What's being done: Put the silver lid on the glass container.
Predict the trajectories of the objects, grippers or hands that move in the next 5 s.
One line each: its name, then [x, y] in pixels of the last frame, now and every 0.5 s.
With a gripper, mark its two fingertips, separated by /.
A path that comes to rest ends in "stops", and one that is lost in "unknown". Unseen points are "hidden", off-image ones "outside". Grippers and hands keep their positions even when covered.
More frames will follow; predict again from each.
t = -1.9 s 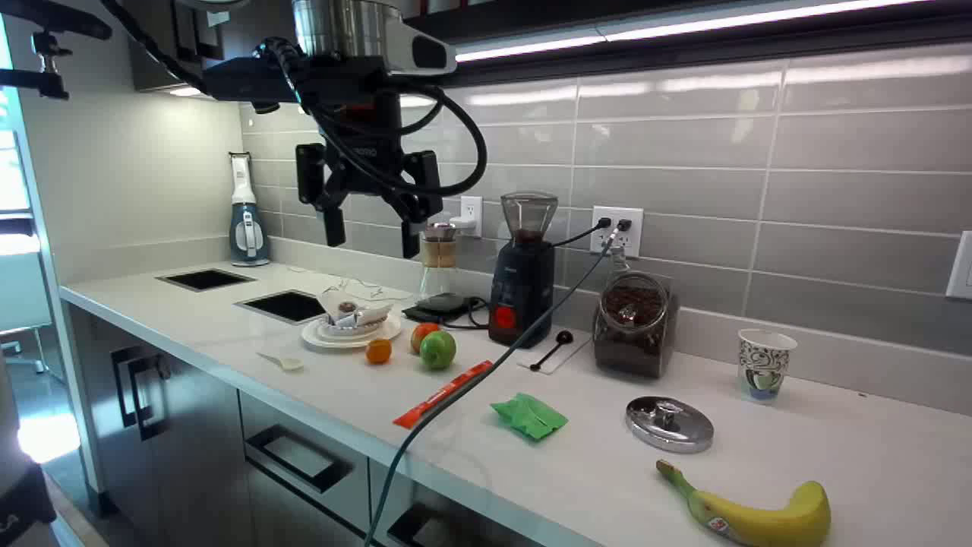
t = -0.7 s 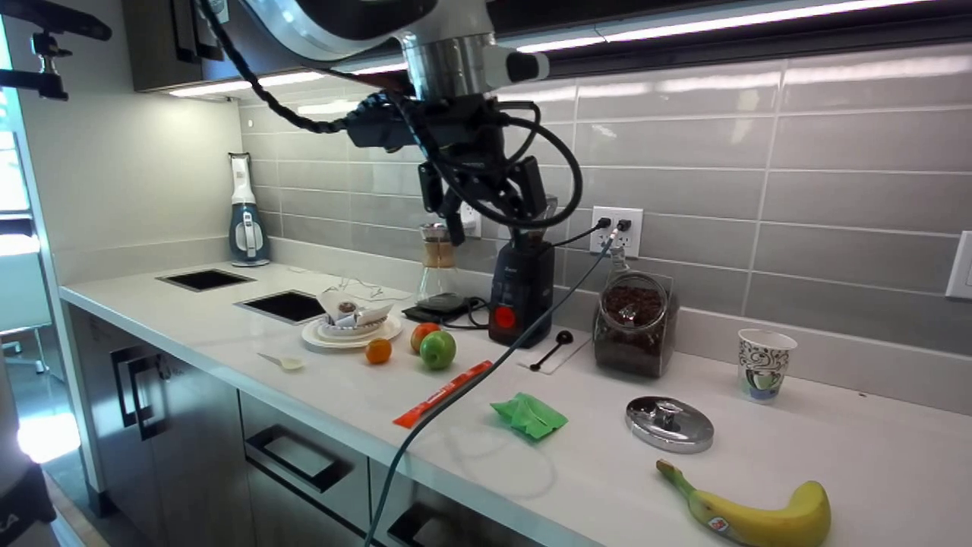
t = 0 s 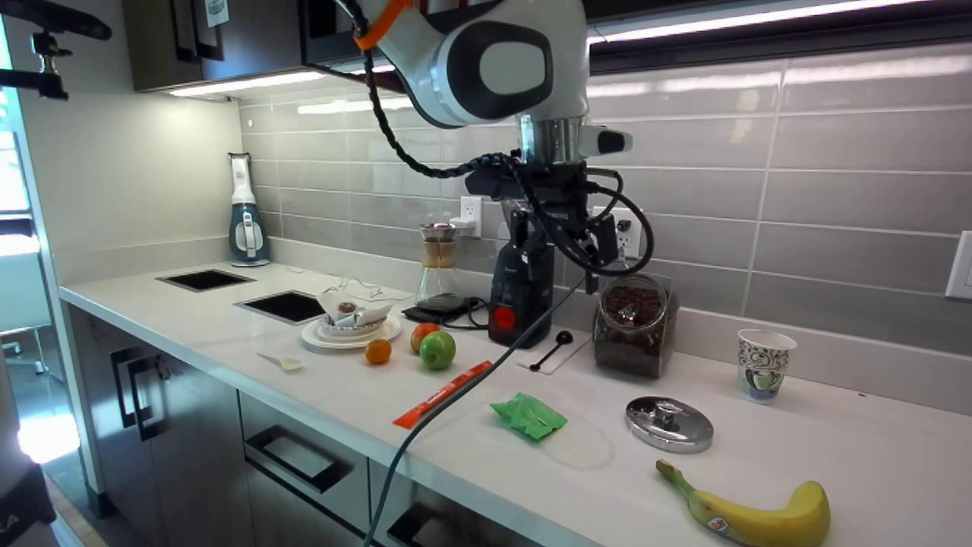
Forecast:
gripper: [591, 291]/[538, 280] [633, 338]/[577, 323] [632, 335]/[576, 320] [646, 347]/[594, 331] [669, 368]/[616, 351] [689, 395]/[633, 375] [694, 403]/[637, 383] [692, 408]/[637, 388] [696, 413]/[642, 394] [684, 415]/[656, 405] [684, 412]/[656, 402]

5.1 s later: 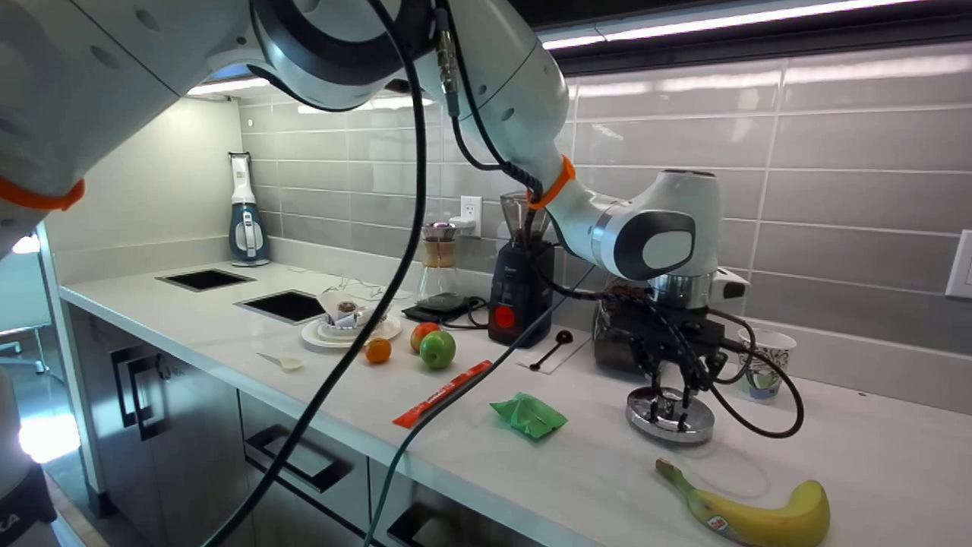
silver lid: [670, 415] [666, 373] [640, 343] [630, 328] [627, 318] [625, 308] [629, 307] [631, 309] stops
gripper: [686, 405]/[658, 396] [688, 361]/[660, 354] [654, 335]/[627, 326] [632, 313]/[608, 305] [630, 301]/[607, 294] [630, 297]/[608, 290] [642, 292]/[619, 284] [640, 296]/[619, 288] [640, 293]/[619, 285] [643, 298]/[621, 290] [643, 301]/[622, 293]

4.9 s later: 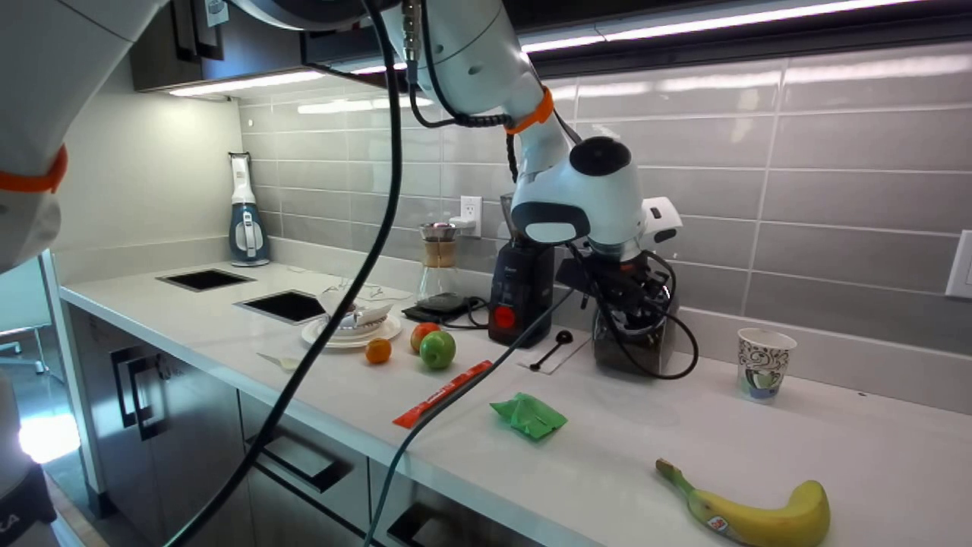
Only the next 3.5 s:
gripper: [643, 301]/[622, 293] [642, 301]/[621, 293] [642, 309]/[603, 294] [646, 306]/[604, 291] [657, 305]/[613, 290] [658, 301]/[610, 287] [659, 300]/[609, 285] [653, 290]/[600, 274]

